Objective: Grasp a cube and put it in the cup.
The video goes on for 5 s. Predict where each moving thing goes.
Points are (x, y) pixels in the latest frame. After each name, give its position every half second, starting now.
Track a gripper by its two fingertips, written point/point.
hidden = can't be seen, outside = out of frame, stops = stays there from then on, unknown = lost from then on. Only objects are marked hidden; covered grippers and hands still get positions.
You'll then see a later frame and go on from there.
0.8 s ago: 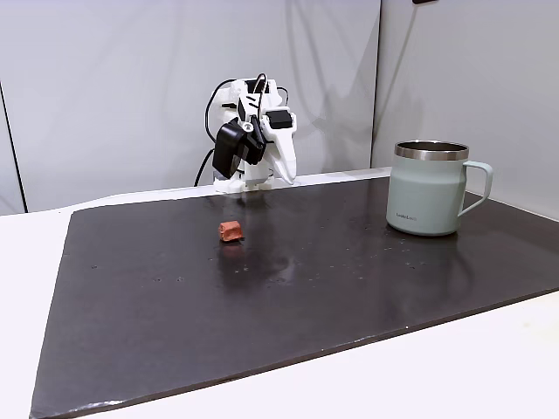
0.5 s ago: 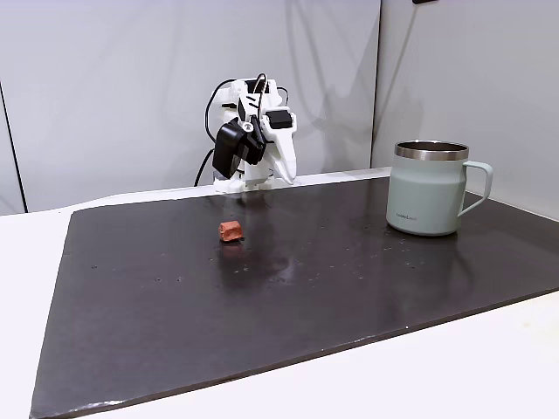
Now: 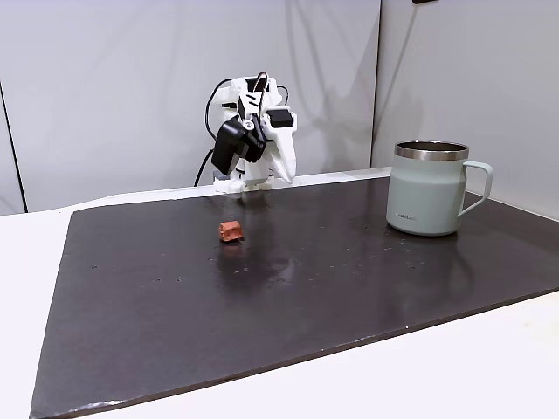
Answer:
small red cube: (231, 231) (231, 231) (231, 231) (231, 231) (231, 231) (231, 231) (231, 231) (231, 231) (228, 231) (217, 214) (215, 137)
white robot gripper: (288, 182)/(291, 182) (266, 124)/(268, 124) (248, 145)/(251, 146) (230, 167)/(233, 169) (221, 186)/(228, 191) (219, 203)/(230, 212) (217, 219)/(232, 230) (222, 227)/(237, 237) (224, 233)/(238, 242) (216, 215)/(227, 223) (215, 138)/(225, 144)

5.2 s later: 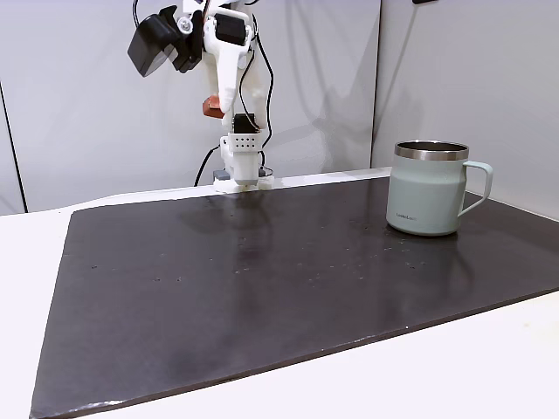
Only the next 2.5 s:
small red cube: (214, 107) (293, 99) (370, 111) (421, 124) (432, 126) hidden
white robot gripper: (215, 107)/(224, 112) (288, 101)/(306, 102) (362, 115)/(385, 113) (414, 131)/(438, 126) (426, 136)/(449, 129) (425, 137)/(455, 127)

